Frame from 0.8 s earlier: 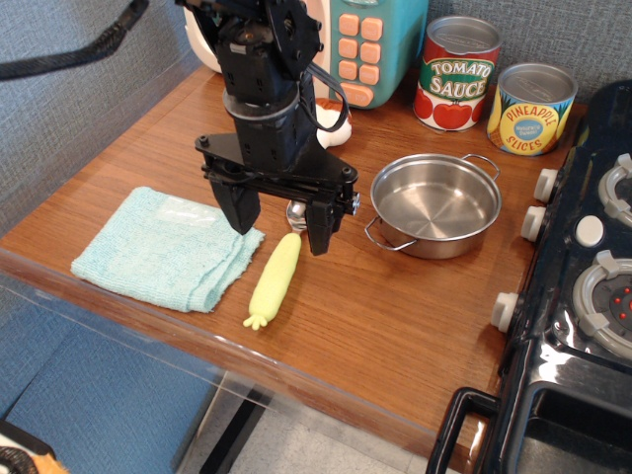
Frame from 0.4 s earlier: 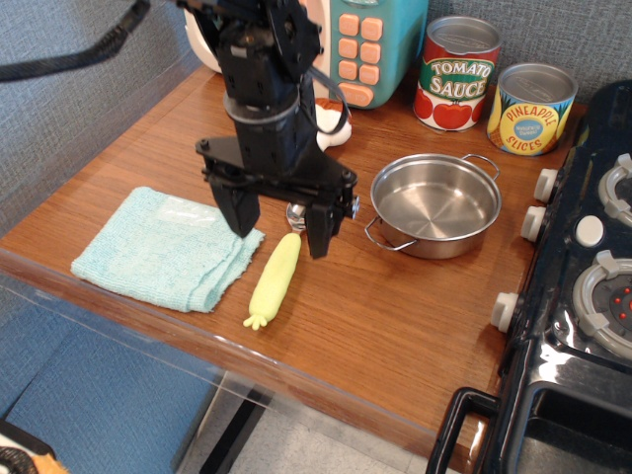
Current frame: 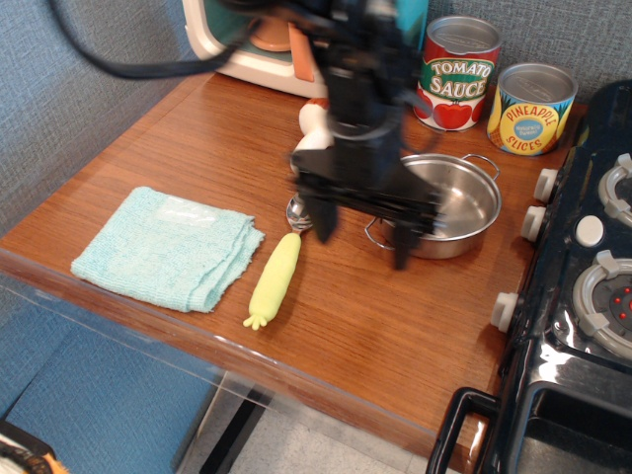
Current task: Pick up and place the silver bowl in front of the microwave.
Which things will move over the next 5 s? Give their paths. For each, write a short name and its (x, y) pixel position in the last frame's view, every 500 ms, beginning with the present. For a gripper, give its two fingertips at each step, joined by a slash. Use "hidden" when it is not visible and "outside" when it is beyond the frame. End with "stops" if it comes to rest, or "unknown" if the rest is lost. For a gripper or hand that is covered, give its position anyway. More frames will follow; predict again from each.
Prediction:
silver pot with handles: (434, 205) (434, 205) (434, 205) (419, 213) (407, 200) (373, 145) (254, 91) (186, 102) (177, 120) (182, 128) (185, 129)
black robot gripper: (324, 240)/(400, 268) (435, 236)/(503, 274) (436, 232)/(502, 269) (443, 243)/(479, 266) (446, 221)/(463, 235) (414, 143)/(430, 156) (297, 86)/(309, 97) (221, 100)/(233, 108) (212, 122)/(227, 130) (206, 119)/(244, 127) (196, 107)/(256, 116)

